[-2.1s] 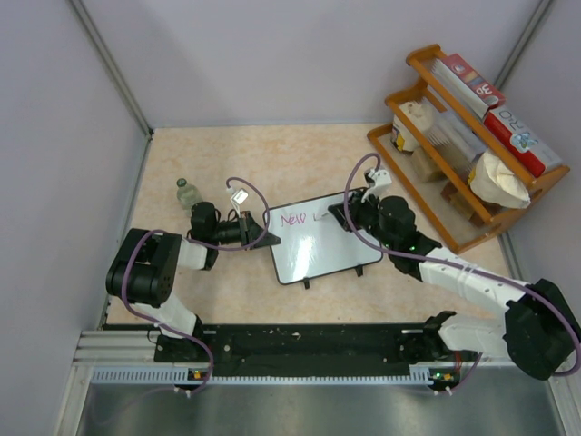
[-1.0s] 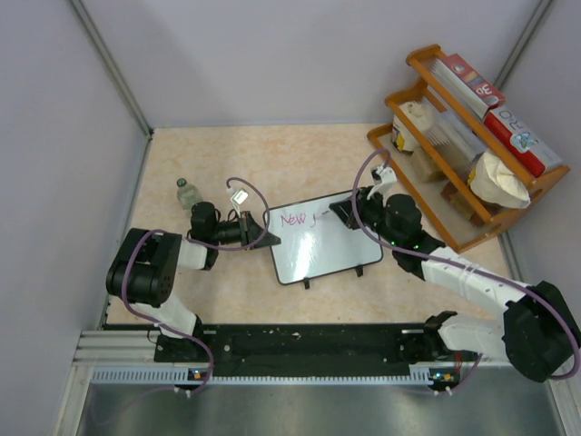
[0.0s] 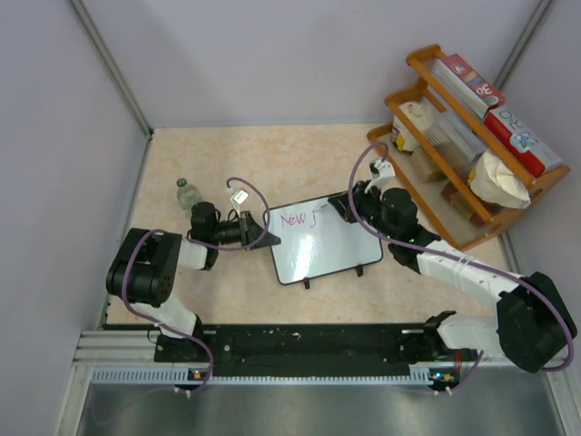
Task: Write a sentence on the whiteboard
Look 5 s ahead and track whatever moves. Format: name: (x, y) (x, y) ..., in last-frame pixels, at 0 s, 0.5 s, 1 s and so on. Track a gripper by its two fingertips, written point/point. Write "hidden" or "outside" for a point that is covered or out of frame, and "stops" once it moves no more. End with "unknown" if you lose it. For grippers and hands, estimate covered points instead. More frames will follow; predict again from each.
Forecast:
white marker pen: (330, 203) (335, 201) (336, 206) (336, 209) (337, 208) (337, 204) (338, 204) (340, 205) (344, 209) (344, 201) (344, 202)
robot's right gripper: (331, 197)/(332, 197) (337, 197)/(338, 197) (337, 200)/(338, 200) (337, 205)/(338, 205) (339, 203)/(340, 203) (337, 199)/(338, 198) (340, 197)/(341, 197) (341, 200)/(342, 200) (345, 206)/(346, 206) (345, 195)/(346, 195) (345, 197)/(346, 197)

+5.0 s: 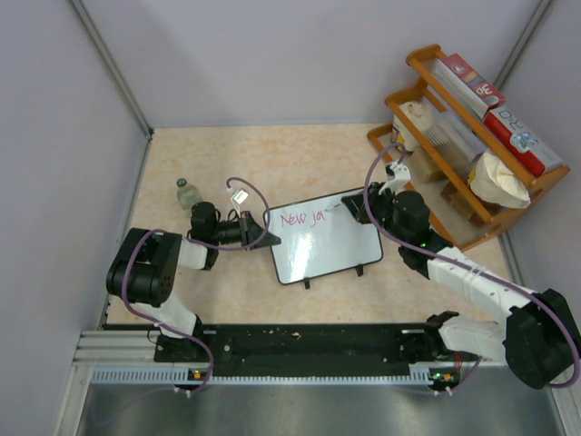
white marker pen: (344, 203) (344, 208) (343, 215) (343, 215) (347, 206) (347, 204) (347, 202) (346, 204) (346, 207) (346, 210) (352, 202)
robot's right gripper: (345, 198)/(346, 197) (344, 203)/(345, 203) (343, 212)/(344, 212) (346, 210)/(347, 210) (348, 200)/(349, 200) (348, 199)/(349, 199) (348, 196)/(349, 196) (346, 198)/(347, 198) (349, 203)/(350, 203) (347, 205)/(348, 205) (353, 198)/(354, 198)

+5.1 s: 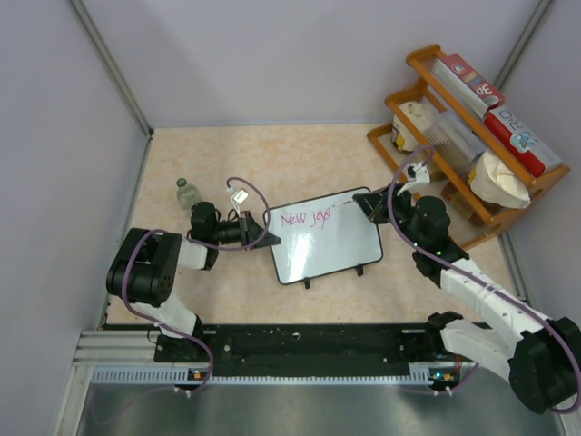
robot's right gripper: (356, 195)/(357, 195) (362, 197)/(363, 197) (359, 197)/(361, 197) (358, 194)/(359, 194) (362, 194)/(363, 194) (365, 193)/(367, 193) (362, 190)/(364, 190) (361, 191)/(362, 191) (362, 197)/(363, 197) (363, 202)/(364, 202) (366, 202)/(367, 202)

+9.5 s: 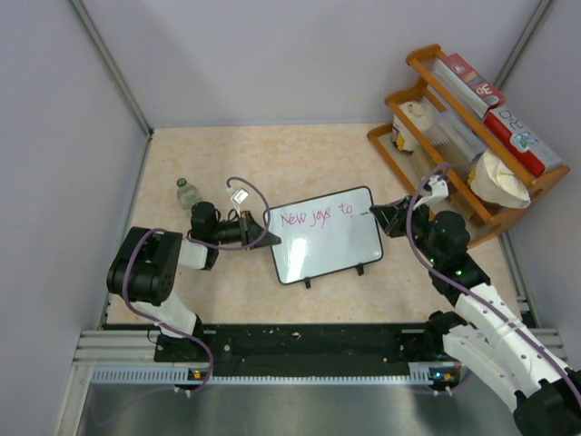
white marker pen: (372, 212) (366, 219) (348, 225) (322, 228) (311, 227) (311, 227) (310, 228) (308, 230) (307, 232) (306, 234) (306, 238)
robot's right gripper: (373, 206)/(374, 206) (371, 212)/(372, 212) (345, 222)/(347, 222) (319, 222)/(320, 221) (311, 221)/(312, 221) (311, 221)/(313, 221) (308, 227)/(309, 227) (307, 224)/(308, 224) (306, 226)/(308, 226) (302, 229)/(304, 228) (302, 233)/(304, 233)

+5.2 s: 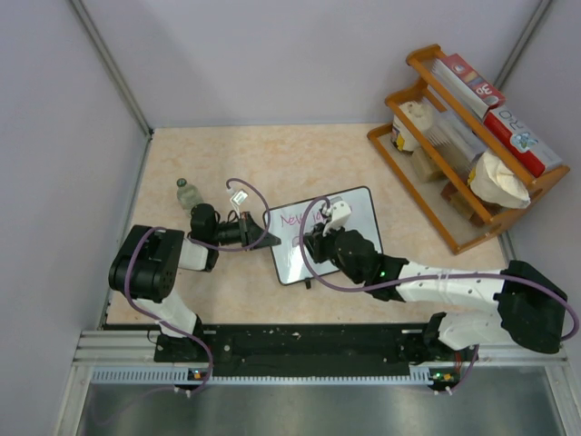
robot's right gripper: (302, 236)/(304, 235) (302, 243)/(303, 242) (299, 244)/(300, 244) (295, 238)/(296, 237) (297, 238)/(298, 238) (302, 234)/(303, 234) (309, 232)/(311, 232) (314, 226)/(316, 226) (311, 230)/(312, 230) (310, 234)/(311, 234) (312, 235)/(313, 235)

